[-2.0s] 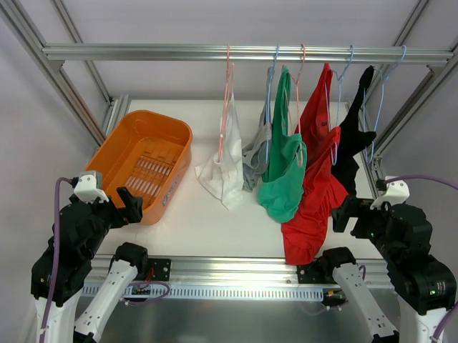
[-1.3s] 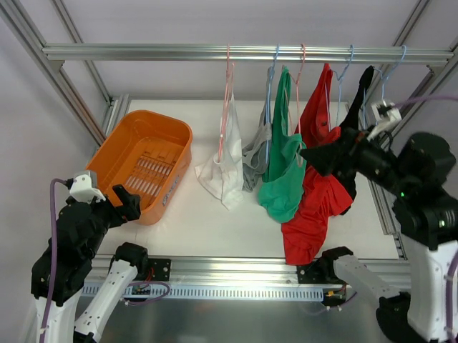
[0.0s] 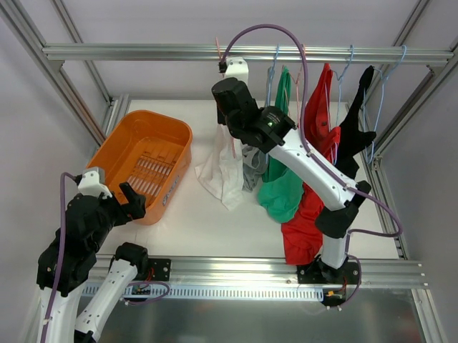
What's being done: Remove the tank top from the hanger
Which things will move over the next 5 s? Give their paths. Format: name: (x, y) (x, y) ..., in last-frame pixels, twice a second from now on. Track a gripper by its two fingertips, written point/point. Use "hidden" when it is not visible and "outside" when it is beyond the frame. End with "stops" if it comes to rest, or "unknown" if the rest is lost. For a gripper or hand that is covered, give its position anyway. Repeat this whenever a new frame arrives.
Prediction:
white tank top: (223, 160) (223, 155) (239, 179) (243, 191) (244, 199) (246, 208) (247, 216) (240, 218) (232, 219) stops
pink wire hanger: (226, 99) (238, 104) (267, 149) (273, 166) (270, 170) (267, 173) (264, 176) (262, 160) (261, 142) (240, 123) (227, 104)
robot's left gripper: (115, 202)/(144, 196) (138, 188)/(164, 190) (184, 140)/(201, 149) (226, 135)/(234, 143) (229, 133)/(229, 134) (205, 125)/(205, 125) (210, 178)/(210, 179) (214, 208)/(214, 208) (184, 186)/(205, 194) (157, 188)/(182, 196) (153, 191)/(178, 197)
robot's right gripper: (226, 105)/(226, 105) (238, 112)/(238, 112) (279, 173)/(279, 173) (284, 184)/(284, 184) (285, 184)/(285, 184) (294, 206)/(294, 206) (283, 201)/(283, 201) (239, 161)/(239, 161) (268, 159)/(268, 159) (238, 120)/(238, 120) (223, 105)/(223, 105)

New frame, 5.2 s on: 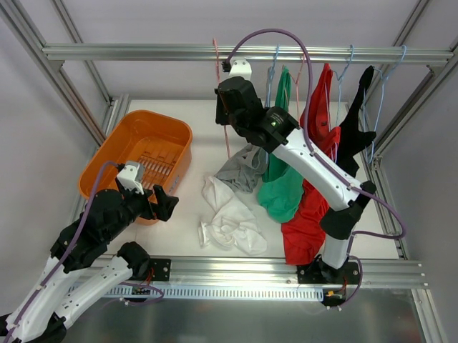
white tank top: (231, 219) (231, 219) (231, 219) (231, 219) (231, 219) (231, 220) (233, 227) (226, 217) (205, 194) (181, 187) (157, 180)
robot's left gripper: (153, 191)/(178, 198) (153, 191)/(178, 198) (160, 191)/(185, 198) (184, 194)/(207, 201) (212, 209)/(233, 223) (228, 207)/(244, 226) (241, 218)/(250, 229) (234, 225)/(235, 225) (194, 179)/(195, 180) (135, 135)/(137, 135) (118, 144)/(149, 135)
robot's right gripper: (220, 107)/(220, 107) (209, 106)/(221, 106) (214, 113)/(239, 110) (265, 158)/(291, 144) (289, 198)/(311, 181) (283, 211)/(301, 191) (282, 216)/(299, 194) (284, 216)/(301, 194) (286, 215)/(303, 192) (285, 207)/(303, 185) (277, 142)/(308, 130)

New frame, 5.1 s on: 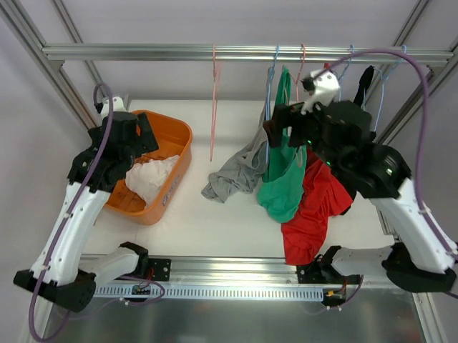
grey tank top: (244, 161) (244, 161) (243, 159) (246, 152) (249, 159) (265, 185) (275, 200) (274, 211) (270, 226) (248, 238) (241, 241)
blue wire hanger: (270, 103) (268, 103) (266, 101) (270, 102) (277, 121) (295, 158) (308, 180) (310, 184) (309, 186) (294, 120) (293, 144)
robot's left gripper: (118, 147)/(148, 138) (128, 173)/(157, 171) (136, 177)/(164, 177) (161, 173)/(183, 183) (173, 165)/(191, 180) (219, 133)/(235, 153) (264, 142)/(266, 145) (232, 135)/(232, 136) (238, 176)/(238, 177) (238, 232)/(239, 234) (209, 207)/(227, 225)
robot's right gripper: (265, 122)/(295, 113) (262, 100)/(269, 99) (265, 97)/(265, 97) (268, 96)/(268, 96) (281, 105)/(281, 105) (310, 169)/(310, 169) (326, 189)/(326, 189) (326, 202)/(326, 202) (338, 212)/(338, 212) (296, 146)/(296, 146) (308, 152)/(308, 152)

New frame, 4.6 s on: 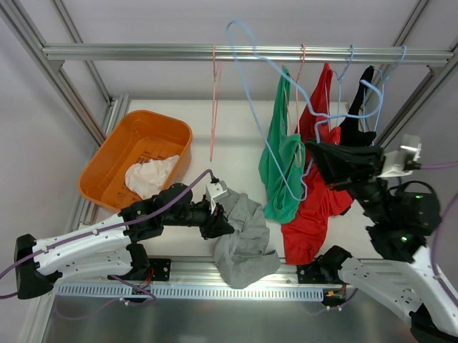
grey tank top: (244, 240) (240, 242) (240, 242) (240, 242) (240, 242) (240, 242) (242, 242) (231, 239) (201, 212) (170, 175) (147, 141)
blue wire hanger: (293, 108) (293, 154) (273, 129) (253, 104) (247, 101) (245, 100) stops
robot's left gripper: (233, 226)/(234, 230) (201, 204)/(221, 220) (184, 204)/(207, 217) (183, 205)/(206, 218) (186, 208)/(208, 220) (214, 216)/(234, 231) (235, 232)/(252, 251) (237, 237)/(238, 238) (198, 203)/(200, 203) (165, 166)/(166, 166) (128, 120)/(129, 119)
robot's right gripper: (309, 140)/(309, 140) (300, 154)/(300, 154) (269, 112)/(269, 112) (249, 96)/(249, 96) (235, 105)/(252, 101) (277, 146)/(306, 133) (294, 197)/(313, 173) (293, 202)/(311, 178) (294, 203)/(312, 178) (295, 203)/(313, 177) (297, 200)/(315, 173)

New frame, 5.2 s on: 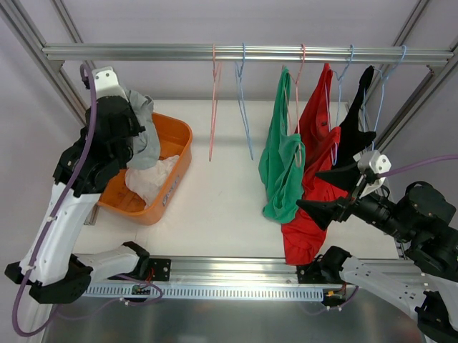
grey tank top: (140, 129) (147, 170) stops
green tank top: (283, 161) (283, 161) (283, 161) (283, 161) (282, 159) (287, 162) (297, 191) (301, 199) (300, 202) (299, 205) (295, 211)
pink wire hanger: (295, 104) (295, 104) (295, 104) (296, 104) (297, 103) (308, 117) (328, 179) (341, 195) (341, 199) (335, 202) (345, 201)
robot's left gripper: (126, 111)/(128, 111) (125, 139)/(155, 131) (143, 172)/(170, 173) (151, 187)/(175, 190) (155, 185)/(178, 190) (162, 168)/(181, 178) (230, 146)/(249, 168) (271, 141)/(286, 156) (280, 139)/(292, 151) (270, 140)/(271, 141) (254, 156)/(254, 157)
robot's right gripper: (297, 199)/(315, 173) (301, 151)/(332, 137) (291, 109)/(310, 105) (297, 106)/(298, 106) (299, 99)/(299, 99) (313, 114)/(313, 114) (339, 187)/(339, 187) (357, 204)/(357, 204) (358, 206)/(358, 206) (351, 209)/(351, 209) (368, 231)/(368, 231)

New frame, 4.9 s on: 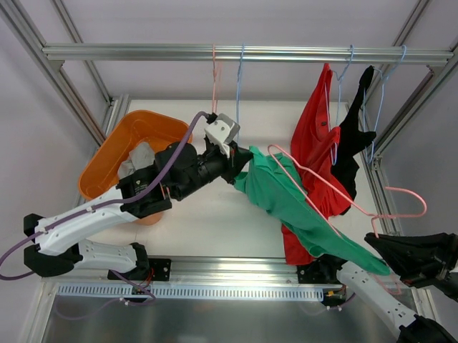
green tank top: (297, 211) (279, 216) (268, 219) (265, 221) (264, 222) (264, 222) (264, 222) (263, 222) (260, 222) (253, 223) (234, 224)
pink wire hanger: (347, 214) (327, 103) (352, 118) (318, 140) (291, 111) (276, 100) (258, 101) (257, 101) (258, 101) stops
red tank top: (315, 180) (315, 180) (315, 180) (315, 180) (315, 180) (315, 180) (315, 180) (315, 180) (315, 180) (314, 177) (308, 174)
robot's left gripper: (253, 152)/(253, 153) (232, 230)/(232, 231) (204, 207)/(207, 209) (188, 202)/(209, 218) (181, 207)/(202, 224) (178, 207)/(199, 223) (211, 202)/(232, 219) (267, 197)/(282, 219) (286, 200)/(298, 220) (274, 211)/(275, 212) (249, 197)/(250, 197)
robot's right gripper: (368, 233)/(368, 233) (329, 145)/(329, 145) (355, 143)/(355, 143) (318, 149)/(318, 149) (292, 101)/(292, 101) (270, 101)/(270, 101) (282, 113)/(315, 109) (340, 170)/(370, 157) (340, 194)/(366, 175) stops

